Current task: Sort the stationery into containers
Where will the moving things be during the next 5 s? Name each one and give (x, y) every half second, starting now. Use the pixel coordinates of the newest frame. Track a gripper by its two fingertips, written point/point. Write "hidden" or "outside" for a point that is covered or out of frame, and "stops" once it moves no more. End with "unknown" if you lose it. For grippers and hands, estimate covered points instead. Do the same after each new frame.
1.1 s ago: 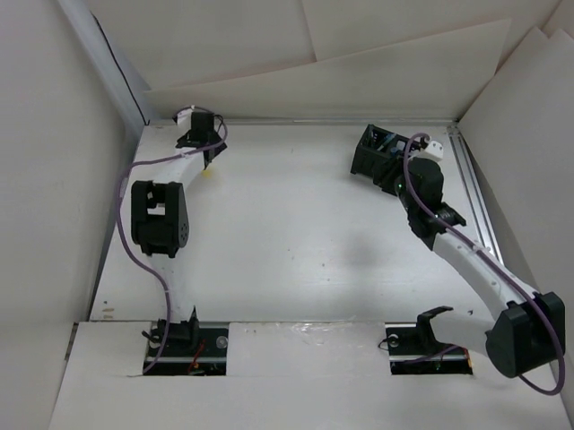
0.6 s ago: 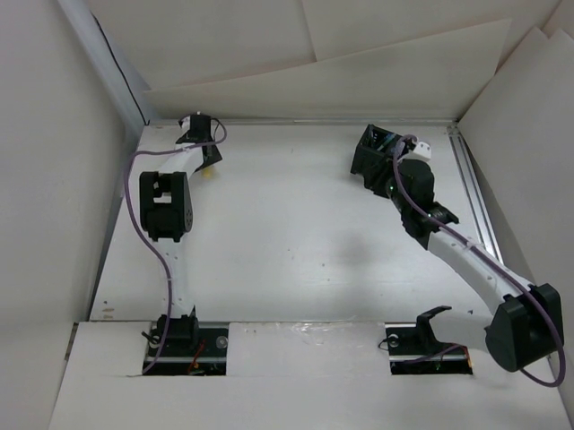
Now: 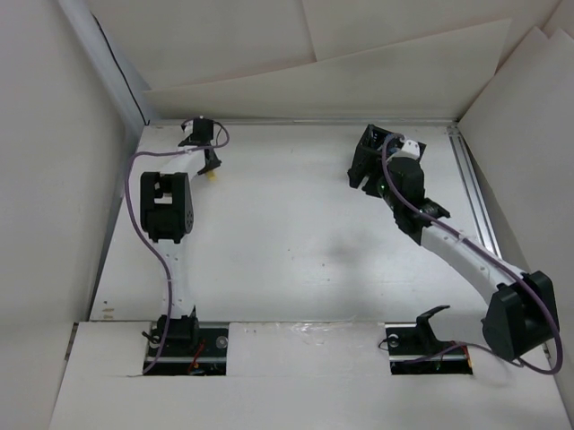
yellow highlighter: (209, 168) (268, 199) (308, 218) (312, 211) (343, 188) (403, 147) hidden hidden hidden hidden hidden
left gripper: (205, 171)/(213, 168) (264, 200)/(271, 202) (305, 217)/(310, 223) (309, 207)/(316, 217) (307, 203)/(320, 214) (303, 206)/(318, 214) (298, 208)/(316, 218) (293, 207)/(313, 217) stops
right gripper: (350, 184)/(366, 192) (328, 186)/(347, 195) (312, 191)/(329, 200) (309, 196)/(319, 203) (342, 174)/(348, 180) (405, 137)/(411, 142) (407, 143)/(414, 147) (395, 153)/(402, 157) (388, 157)/(395, 161) (382, 159)/(389, 163) (379, 157)/(387, 161)

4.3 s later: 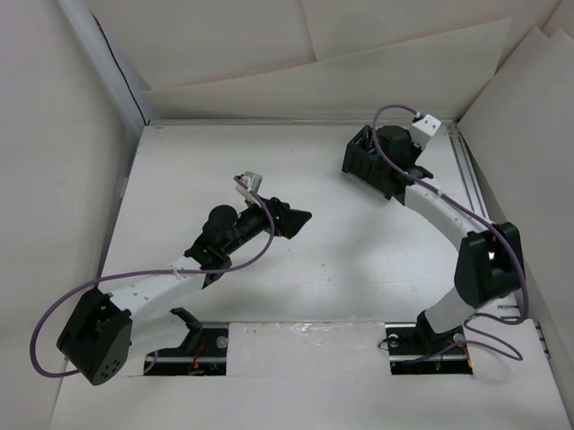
right gripper: (383, 159)/(390, 164) (380, 157)/(388, 162) (377, 155)/(385, 159) (374, 153)/(382, 157) (372, 151)/(380, 154) (369, 149)/(377, 152) (366, 147)/(375, 150) (370, 149)/(379, 152) (371, 153)/(380, 157) (374, 155)/(385, 161) (381, 152)/(399, 165)

